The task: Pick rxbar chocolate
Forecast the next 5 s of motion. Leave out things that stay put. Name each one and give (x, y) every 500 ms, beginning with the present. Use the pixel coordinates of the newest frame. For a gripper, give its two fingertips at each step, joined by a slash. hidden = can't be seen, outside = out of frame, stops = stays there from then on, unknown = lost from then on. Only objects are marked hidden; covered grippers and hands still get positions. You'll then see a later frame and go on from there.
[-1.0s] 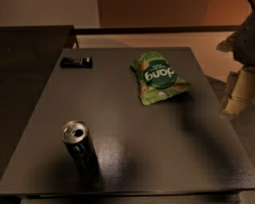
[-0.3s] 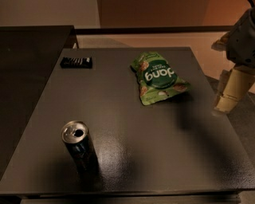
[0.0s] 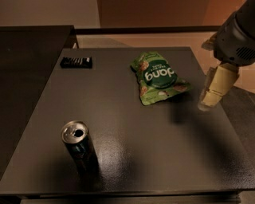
robot gripper: (203, 108)/(203, 46) (187, 101)/(191, 45) (169, 92)/(177, 42) (150, 82)/(162, 38) (129, 72)/(147, 35) (113, 68)/(131, 35) (102, 70)/(121, 37) (93, 72)/(112, 40) (84, 75)/(104, 42) (77, 77)/(96, 44) (71, 78)/(90, 46)

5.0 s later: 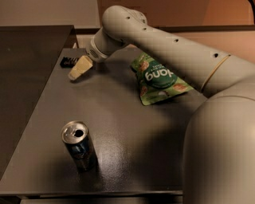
black chocolate rxbar: (76, 63) (76, 63) (76, 63) (76, 63) (76, 63) (74, 63) (74, 63) (74, 63) (75, 63) (83, 60) (91, 55)
robot gripper: (71, 78)/(90, 46) (71, 79)/(89, 48) (72, 77)/(87, 50) (73, 74)/(83, 53) (75, 71)/(80, 56) (76, 66)/(78, 60) (76, 65)/(78, 60) (77, 65)/(79, 60) (77, 65)/(79, 60) (88, 61)/(89, 56) (97, 56)/(98, 51)

